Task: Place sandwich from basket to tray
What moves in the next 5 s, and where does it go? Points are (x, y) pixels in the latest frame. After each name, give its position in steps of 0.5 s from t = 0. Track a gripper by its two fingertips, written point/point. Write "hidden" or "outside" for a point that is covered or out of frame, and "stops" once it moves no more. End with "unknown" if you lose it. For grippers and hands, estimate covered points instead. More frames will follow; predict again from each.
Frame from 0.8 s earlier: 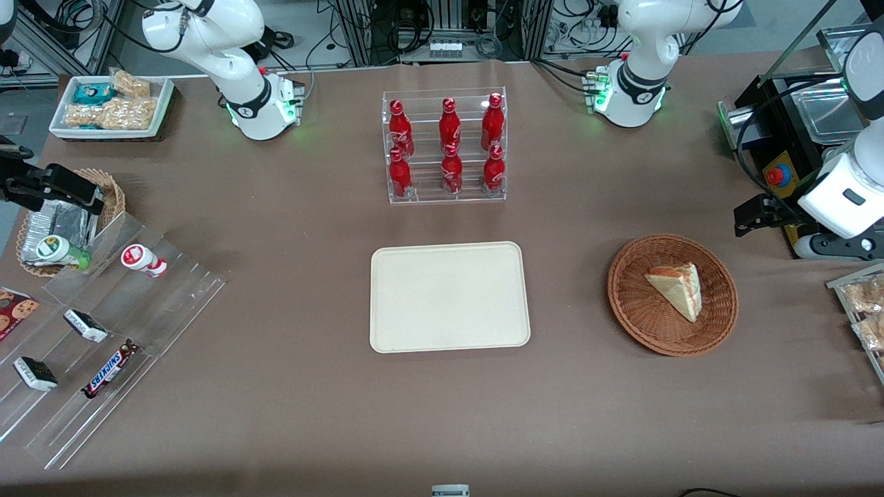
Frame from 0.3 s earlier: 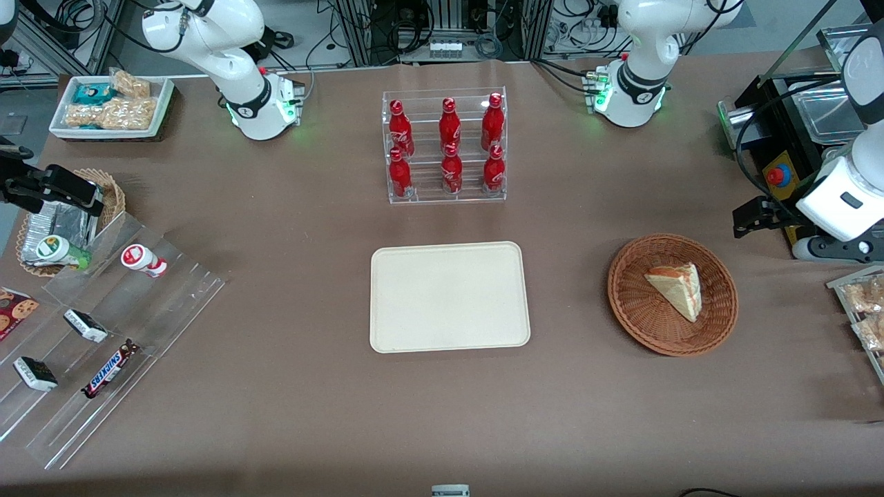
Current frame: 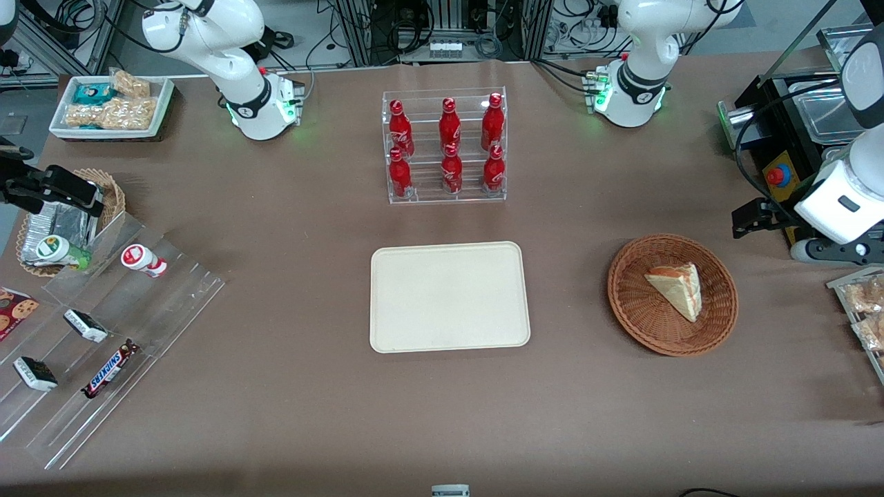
triangular sandwich: (677, 290) (677, 290) (677, 290) (677, 290) (677, 290) (638, 292) (589, 294) (523, 296) (461, 293) (450, 289) (449, 290)
gripper: (736, 234)/(793, 236) (704, 238)/(752, 240) (671, 259)/(711, 253) (691, 285)/(718, 260) (681, 290)/(700, 261) (687, 293)/(692, 277) (643, 298)/(647, 292) (517, 282)/(522, 279) (451, 273)/(456, 272) (448, 270)/(453, 269) (435, 277)/(459, 273)

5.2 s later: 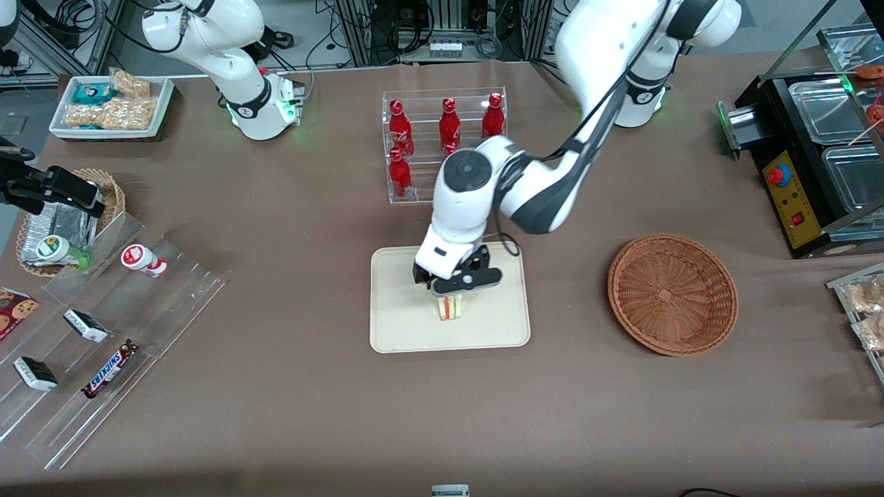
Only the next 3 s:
gripper: (430, 285)/(466, 278) (500, 292)/(543, 278) (597, 293)/(642, 283) (679, 259)/(730, 256) (722, 239)/(777, 233) (744, 233)/(800, 225) (745, 220)/(800, 212)

